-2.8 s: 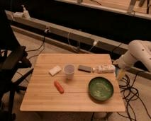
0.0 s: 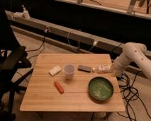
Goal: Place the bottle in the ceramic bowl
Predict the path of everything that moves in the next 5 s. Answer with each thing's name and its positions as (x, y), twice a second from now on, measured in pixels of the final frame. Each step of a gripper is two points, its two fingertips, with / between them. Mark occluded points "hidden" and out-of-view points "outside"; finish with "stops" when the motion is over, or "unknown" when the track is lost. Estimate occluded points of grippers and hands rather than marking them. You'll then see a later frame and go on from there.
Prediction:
robot's right gripper: (110, 79)/(108, 71) (112, 83)/(108, 69) (109, 75)/(106, 61) (106, 67)/(105, 59) (106, 70)/(105, 64) (106, 74)/(104, 61) (106, 76)/(105, 64) (105, 76)/(104, 69) (104, 76)/(103, 70) stops

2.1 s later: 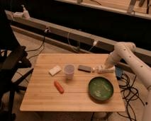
robot's right gripper: (106, 70)/(105, 63) (107, 74)/(105, 61) (106, 77)/(104, 65) (105, 75)/(104, 69) (104, 76)/(103, 70) stops

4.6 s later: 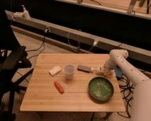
clear plastic bottle with white label: (103, 71) (103, 71) (103, 72) (102, 73) (102, 73) (102, 74) (101, 75) (101, 75) (101, 76) (101, 77) (103, 79)
green ceramic bowl: (101, 89) (101, 89) (101, 90) (101, 90) (101, 90) (101, 91) (101, 91) (101, 91) stops
robot's right gripper: (104, 76)/(103, 70) (104, 74)/(104, 72) (104, 73)/(104, 72) (104, 72)/(103, 68) (105, 75)/(103, 70) (106, 78)/(104, 72) (104, 80)/(102, 74) (103, 81)/(101, 76) (105, 83)/(102, 74) (103, 79)/(103, 76) (104, 82)/(103, 79)

